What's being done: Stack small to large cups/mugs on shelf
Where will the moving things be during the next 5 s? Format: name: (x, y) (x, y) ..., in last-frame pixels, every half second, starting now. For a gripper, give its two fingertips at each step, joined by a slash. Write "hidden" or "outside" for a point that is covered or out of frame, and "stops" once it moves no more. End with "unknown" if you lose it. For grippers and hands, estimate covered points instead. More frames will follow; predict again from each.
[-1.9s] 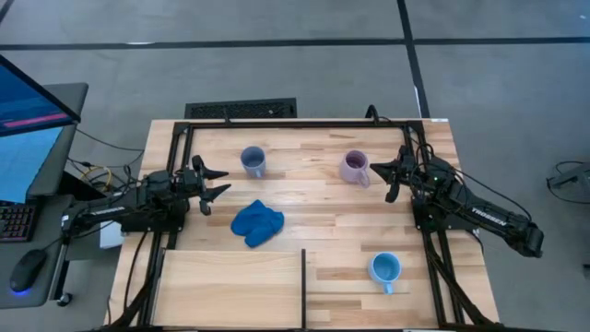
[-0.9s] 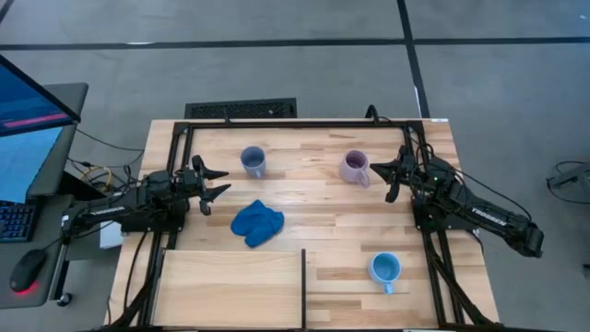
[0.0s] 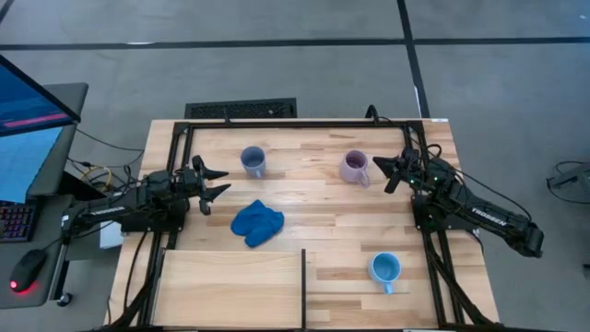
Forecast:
robot's right gripper: (372, 159)/(373, 158) (372, 159)/(373, 158) (372, 159)/(373, 158) (372, 161)/(372, 160) (368, 160)/(368, 158) (360, 140)/(361, 139) (366, 149)/(367, 148) (366, 149)/(367, 148) (362, 147)/(364, 146) stops

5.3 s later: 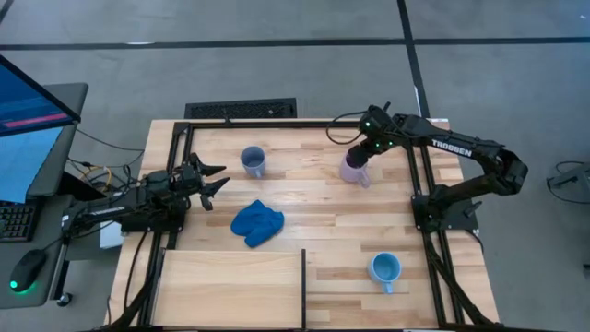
robot's right gripper: (361, 150)/(363, 149) (360, 148)/(361, 148) (358, 150)/(364, 146) (355, 152)/(365, 146) (361, 157)/(369, 152) (351, 157)/(357, 151) (346, 158)/(351, 151) (348, 160)/(352, 152) (346, 150)/(348, 141) (347, 149)/(346, 139) (346, 155)/(344, 147)

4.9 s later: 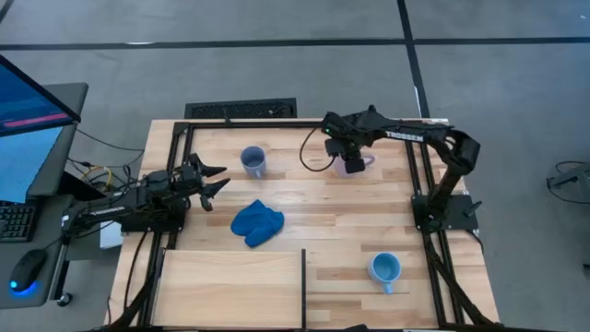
lilac ribbed mug: (349, 162) (349, 165) (348, 168) (348, 171) (345, 174) (335, 173) (326, 179) (315, 198) (306, 211) (306, 220) (297, 235)
robot's right gripper: (346, 155)/(344, 146) (346, 153)/(346, 150) (354, 159)/(354, 158) (352, 162)/(353, 161) (352, 162)/(353, 161) (342, 157)/(343, 156) (335, 157)/(335, 156) (323, 179)/(324, 177) (318, 195)/(319, 194) (313, 203)/(314, 201) (303, 217)/(304, 216)

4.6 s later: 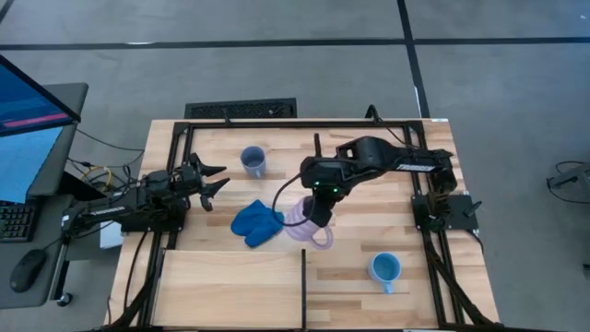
lilac ribbed mug: (306, 222) (295, 238) (285, 255) (283, 246) (286, 222) (290, 203) (294, 199) (296, 188) (298, 194) (300, 202) (301, 206)
robot's right gripper: (317, 203)/(317, 201) (301, 222)/(302, 221) (292, 240)/(292, 238) (289, 238)/(290, 237) (289, 184)/(289, 182) (301, 183)/(302, 182) (304, 180)/(305, 179) (306, 169)/(307, 168) (304, 179)/(305, 178) (310, 187)/(311, 186) (311, 195)/(312, 194)

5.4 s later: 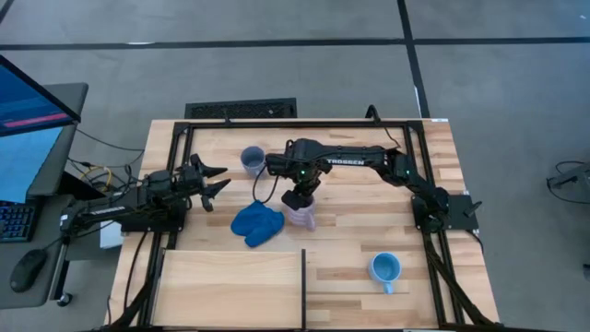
robot's right gripper: (308, 195)/(309, 194) (308, 192)/(309, 191) (308, 195)/(310, 194) (308, 198)/(309, 196) (307, 198)/(309, 196) (306, 199)/(309, 196) (304, 201)/(310, 195) (295, 198)/(302, 191) (301, 165)/(308, 155) (322, 122)/(328, 109) (324, 133)/(330, 121)

